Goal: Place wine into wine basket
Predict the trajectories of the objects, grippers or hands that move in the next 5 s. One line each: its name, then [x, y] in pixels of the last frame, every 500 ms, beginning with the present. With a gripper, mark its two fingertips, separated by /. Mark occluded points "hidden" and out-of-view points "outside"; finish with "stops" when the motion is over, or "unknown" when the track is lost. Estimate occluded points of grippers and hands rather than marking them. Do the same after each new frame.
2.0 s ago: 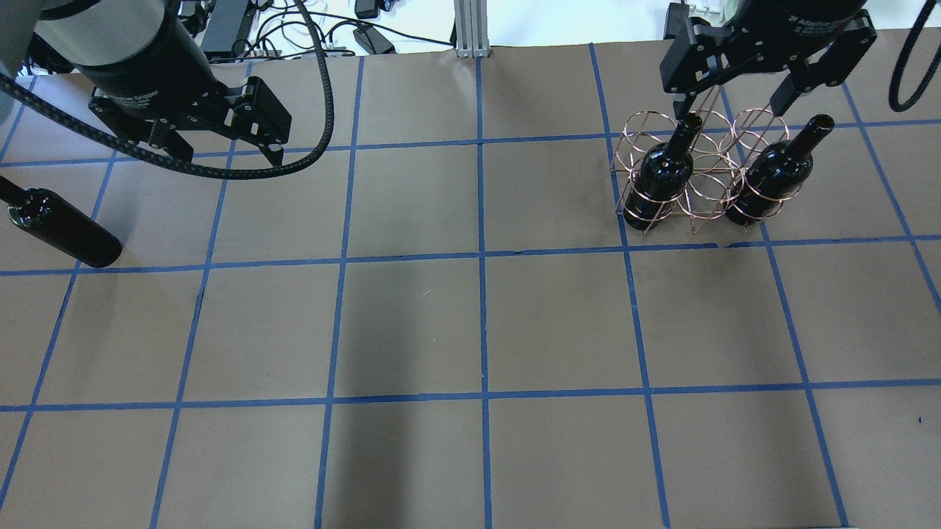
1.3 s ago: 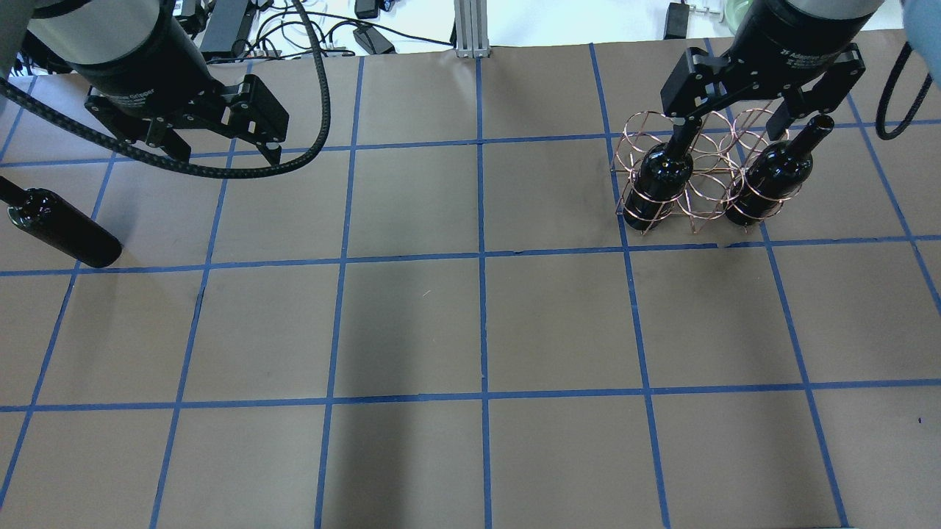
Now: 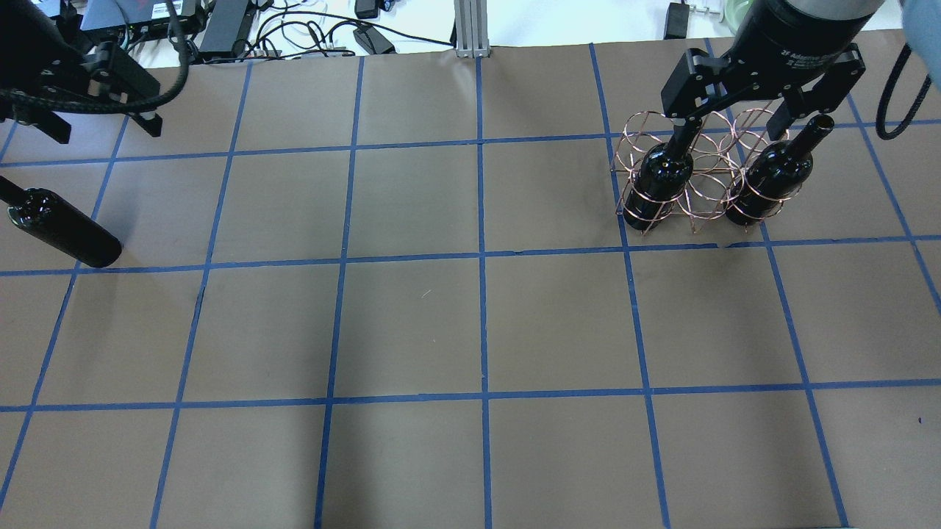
dark wine bottle: [62, 225] [62, 225] [62, 225] [62, 225] [62, 225] [62, 225] [62, 225] [62, 225] [62, 225] [74, 193] [140, 169]
robot's left gripper: [67, 137]/[152, 130] outside/[29, 143] outside outside outside/[6, 178] outside/[21, 186] outside/[28, 192] [1, 190]/[23, 191] outside/[17, 187] [11, 154]/[31, 155] [78, 122]/[100, 121]

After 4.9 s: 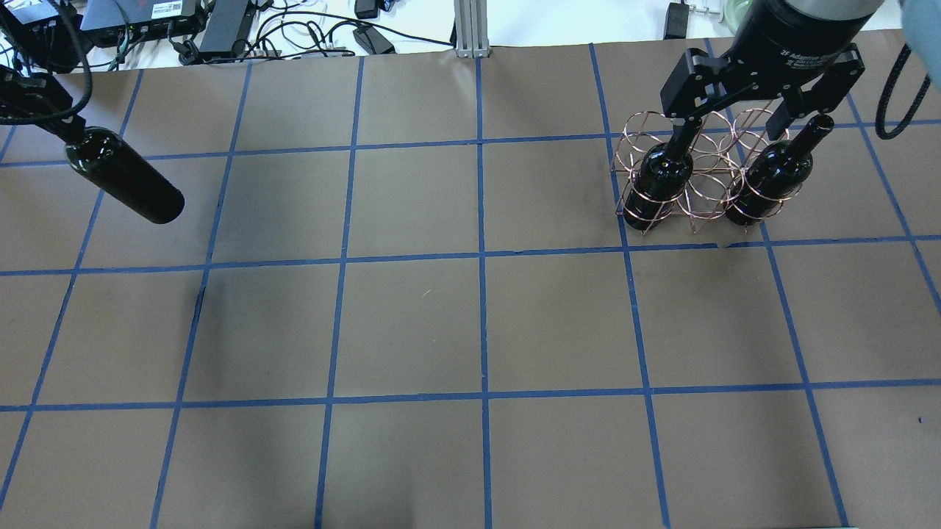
dark wine bottle: [119, 170] [209, 163] [264, 198] [315, 239] [365, 280] [377, 293] [378, 300] [379, 308] stops
robot's left gripper: [59, 128]/[80, 127] [152, 114]/[174, 112] [264, 152]/[287, 150] [330, 212]/[353, 213] [345, 247]/[367, 248] [349, 257]/[370, 258] [348, 264]/[370, 265] [348, 273]/[369, 275] stops

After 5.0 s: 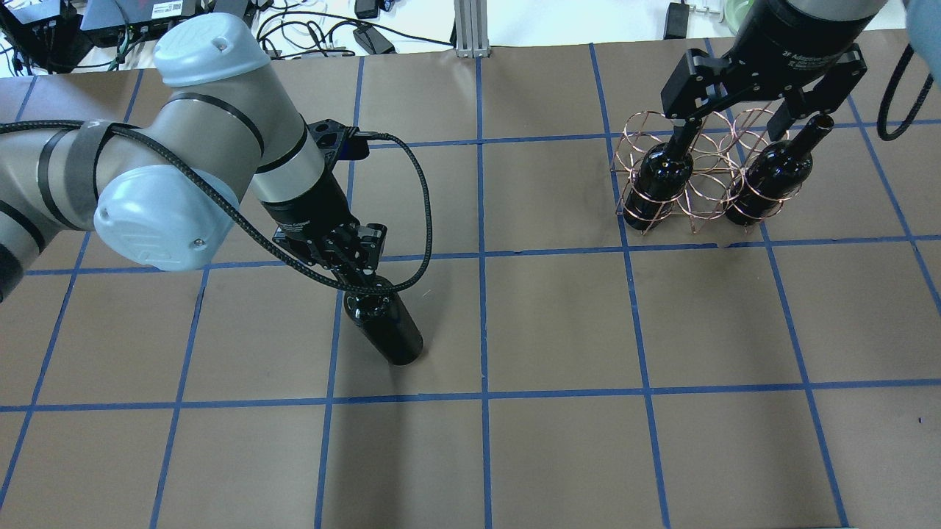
dark wine bottle: [381, 313] [379, 322] [379, 329] [379, 332] [379, 333] [379, 334] [379, 334] [379, 334] [379, 334] [383, 334] [387, 335]
robot's left gripper: [349, 281]/[370, 282] [348, 289]/[370, 290] [347, 296]/[368, 298] [346, 298]/[368, 300] [347, 300]/[369, 301] [347, 300]/[369, 301] [348, 300]/[369, 301] [348, 300]/[370, 301] [348, 299]/[369, 301] [347, 299]/[370, 300] [332, 292]/[380, 295]

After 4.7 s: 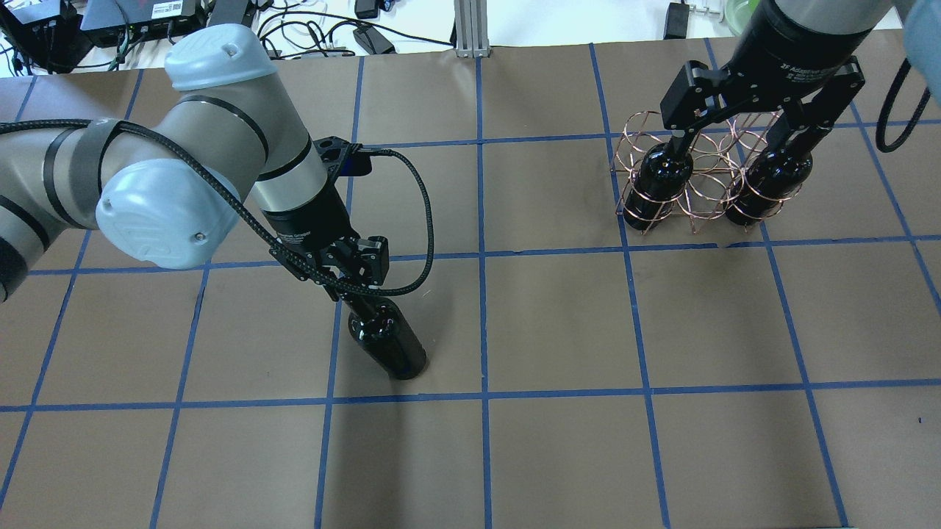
robot's left gripper: [343, 297]/[374, 299] [319, 284]/[381, 287] [267, 229]/[339, 232] [171, 168]/[249, 164] [141, 151]/[220, 143] [140, 152]/[218, 145] [142, 153]/[220, 146] [144, 154]/[221, 146] [143, 154]/[220, 147] [136, 159]/[215, 152] [128, 174]/[206, 164]
robot's right gripper: [681, 147]/[768, 145] [681, 147]/[769, 145] [681, 147]/[769, 145] [681, 147]/[770, 145] [680, 150]/[770, 148] [679, 150]/[769, 147] [614, 143]/[698, 139] [489, 183]/[574, 185] [385, 242]/[462, 255] [356, 274]/[427, 290] [352, 280]/[420, 289]

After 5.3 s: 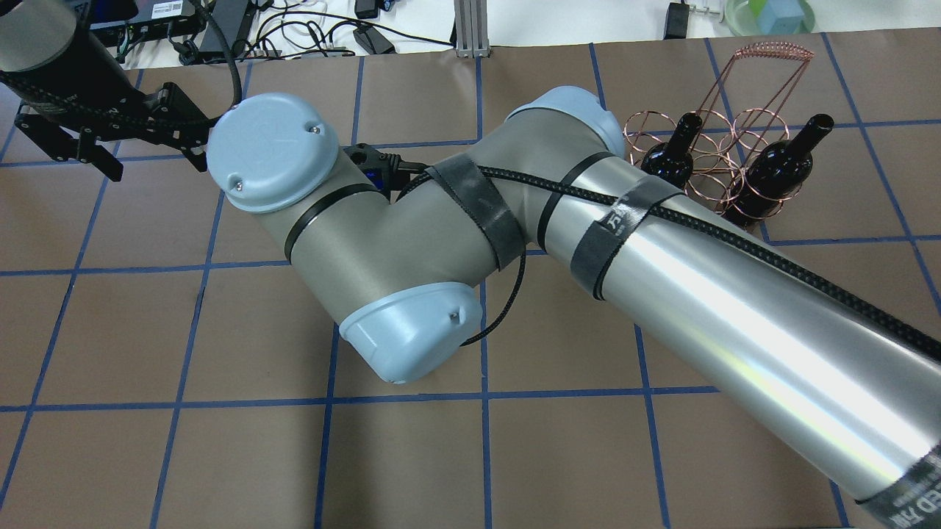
robot's left gripper: [123, 176]/[202, 166] [118, 175]/[198, 166] [115, 176]/[196, 168] [121, 176]/[201, 167] [126, 175]/[206, 167] [122, 174]/[203, 166] [123, 172]/[203, 164] [137, 165]/[216, 159] [140, 163]/[219, 159] [125, 165]/[207, 163] [124, 165]/[206, 163]
robot's right gripper: [358, 287]/[418, 293] [368, 297]/[399, 301] [378, 302]/[386, 303] [376, 301]/[380, 301] [375, 301]/[378, 302] [366, 300]/[389, 303] [358, 304]/[407, 309] [363, 319]/[404, 323] [369, 320]/[395, 322] [369, 319]/[393, 322] [363, 327]/[387, 330]

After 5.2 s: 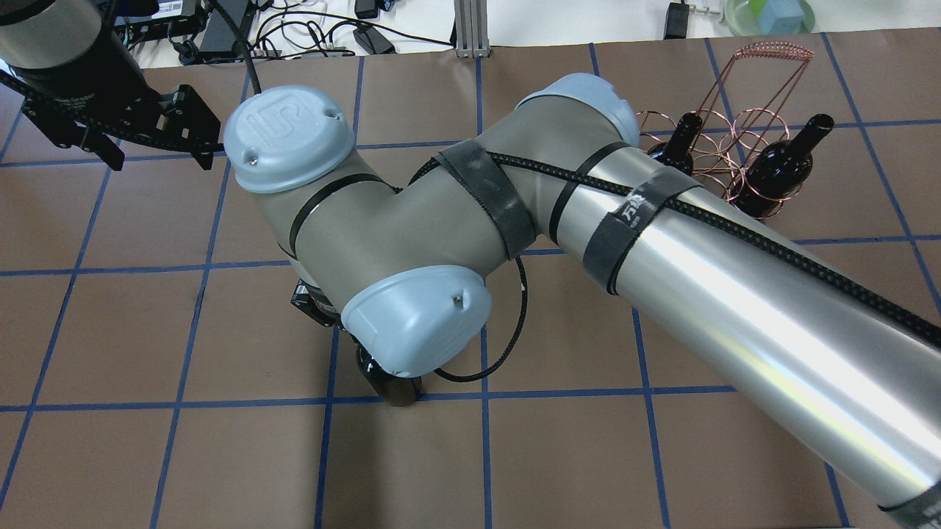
dark wine bottle: [385, 363] [396, 376] [439, 339] [547, 271] [632, 220] [723, 165] [755, 133] [747, 112] [743, 115] [739, 126] [737, 134]
robot's right gripper: [364, 335]/[389, 339] [371, 349]/[397, 354] [423, 306]/[450, 309] [537, 234]/[567, 233] [655, 160]/[687, 157] [765, 109]/[798, 108] [787, 61]/[819, 60] [770, 48]/[800, 46] [768, 58]/[796, 56] [766, 71]/[793, 69] [758, 79]/[785, 77]

